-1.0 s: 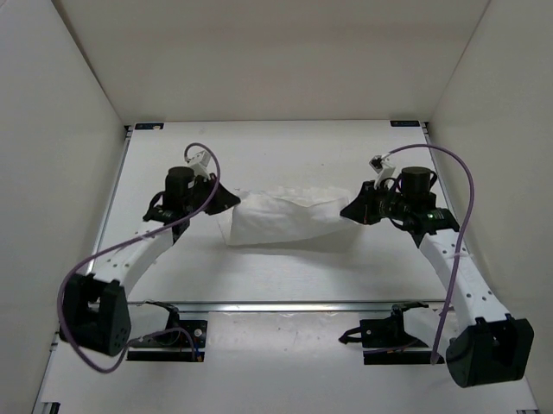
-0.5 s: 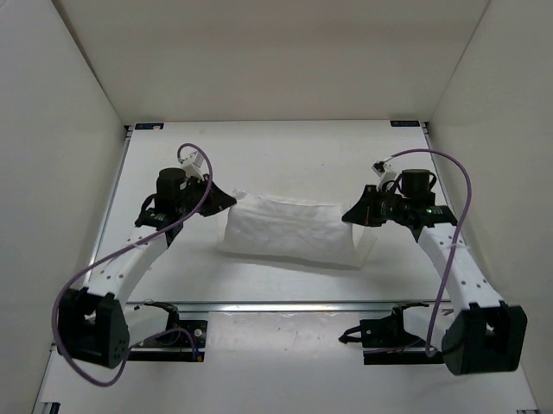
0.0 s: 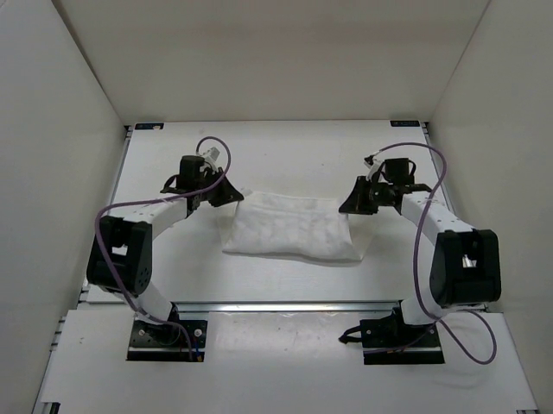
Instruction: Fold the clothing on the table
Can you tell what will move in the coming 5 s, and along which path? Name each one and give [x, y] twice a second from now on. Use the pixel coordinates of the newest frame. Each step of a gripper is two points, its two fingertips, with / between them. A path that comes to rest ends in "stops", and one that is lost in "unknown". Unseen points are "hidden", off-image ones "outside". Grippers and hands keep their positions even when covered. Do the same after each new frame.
white pleated skirt: [296, 227] [296, 226] [296, 225] [298, 225] [313, 227] [317, 228] [302, 222] [289, 222] [281, 225] [277, 227] [274, 228]
robot's left gripper: [241, 197]/[241, 197] [239, 192]/[248, 187] [233, 223]/[245, 218] [239, 236]/[250, 232] [238, 241]/[249, 237] [246, 251]/[257, 248] [259, 252]/[259, 252] [260, 249]/[260, 249] [257, 249]/[257, 249] [248, 249]/[253, 247] [230, 244]/[235, 242]
robot's right gripper: [341, 209]/[341, 209] [338, 198]/[350, 201] [358, 224]/[373, 234] [346, 238]/[358, 254] [364, 244]/[364, 244] [371, 234]/[371, 234] [359, 193]/[359, 193] [277, 209]/[277, 209] [263, 235]/[263, 235] [259, 247]/[259, 247] [245, 245]/[257, 240]

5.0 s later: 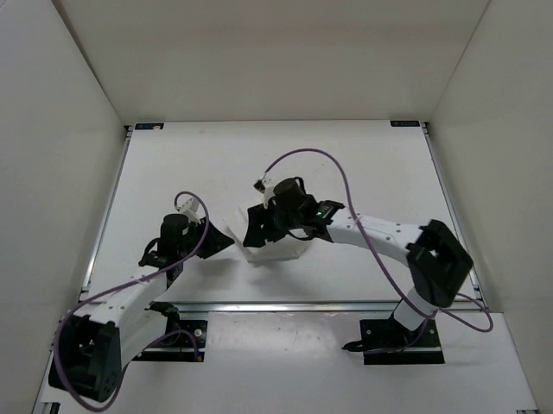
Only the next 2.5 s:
robot's left gripper: [229, 243]/[234, 241] [247, 240]/[252, 238] [249, 245]/[253, 243] [247, 243]/[252, 240] [227, 235]/[246, 228] [225, 244]/[244, 239]
robot's right gripper: [246, 242]/[257, 237] [309, 218]/[309, 218] [288, 241]/[288, 241] [285, 242]/[285, 242] [312, 225]/[312, 225] [313, 239]/[313, 239]

